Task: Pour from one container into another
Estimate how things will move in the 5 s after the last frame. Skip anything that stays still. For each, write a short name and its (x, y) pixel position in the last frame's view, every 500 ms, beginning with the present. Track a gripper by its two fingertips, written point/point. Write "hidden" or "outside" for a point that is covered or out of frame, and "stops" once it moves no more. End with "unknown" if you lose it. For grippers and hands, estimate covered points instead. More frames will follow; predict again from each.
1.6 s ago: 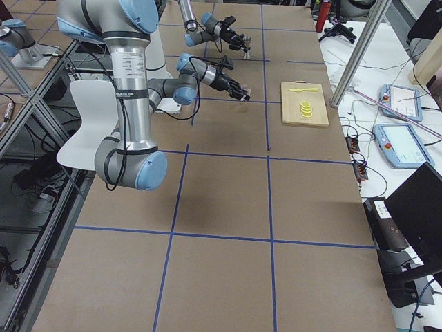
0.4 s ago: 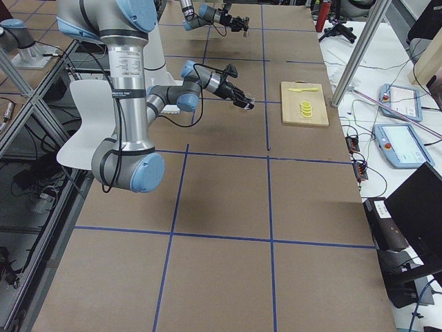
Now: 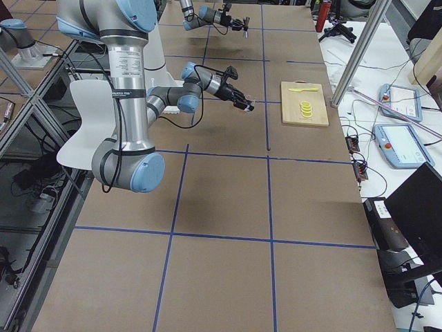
steel double-cone jigger: (246, 27) (245, 30) (245, 33) (244, 35) (242, 37) stops
robot's left gripper: (246, 33)/(245, 34) (246, 33)/(246, 34) (245, 37)/(245, 39) (244, 40)/(244, 42) (242, 42)/(242, 44) (242, 43)/(242, 44) (242, 43)/(241, 45) (241, 44)/(241, 46) (241, 41)/(238, 47) (238, 40)/(235, 46) (234, 31)/(231, 36)

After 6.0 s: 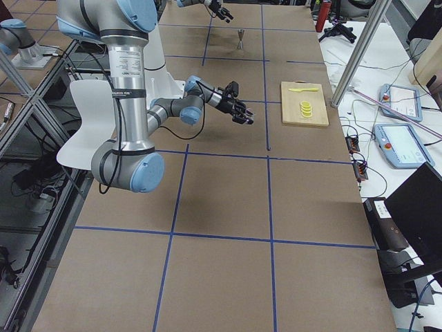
small clear glass cup: (249, 114) (244, 121) (240, 130) (236, 139) (234, 144) stops
robot's left gripper: (231, 23)/(228, 27) (244, 25)/(242, 30) (258, 17)/(256, 23) (260, 11)/(257, 17) (260, 10)/(257, 15) (259, 9)/(256, 14) (259, 8)/(256, 13) (256, 7)/(253, 12) stops
robot's right gripper: (252, 117)/(253, 123) (245, 123)/(245, 130) (240, 133)/(240, 140) (239, 141)/(238, 148) (238, 144)/(238, 151) (238, 144)/(238, 152) (238, 143)/(237, 153) (235, 140)/(234, 154) (230, 139)/(230, 153) (221, 138)/(222, 153) (220, 147)/(221, 163)

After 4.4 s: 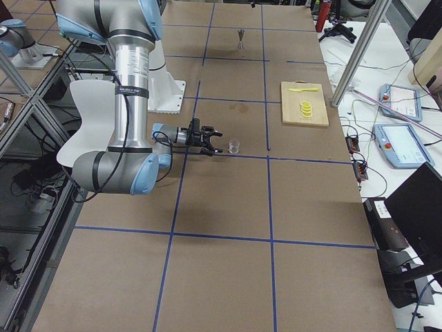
robot's left gripper: (254, 8)/(252, 12) (253, 9)/(251, 13) (255, 8)/(253, 13) (259, 2)/(257, 8) outside/(257, 5) outside/(256, 5) outside/(255, 5) outside/(251, 5) (252, 5)/(251, 10) (251, 4)/(250, 9) outside/(249, 4)
robot's right gripper: (223, 137)/(223, 151) (219, 145)/(220, 161) (227, 152)/(228, 168) (240, 159)/(241, 176) (259, 170)/(263, 188) (266, 188)/(273, 207) (246, 205)/(253, 228) (242, 192)/(245, 216) (234, 201)/(238, 225) (234, 202)/(237, 225) (237, 200)/(241, 224)

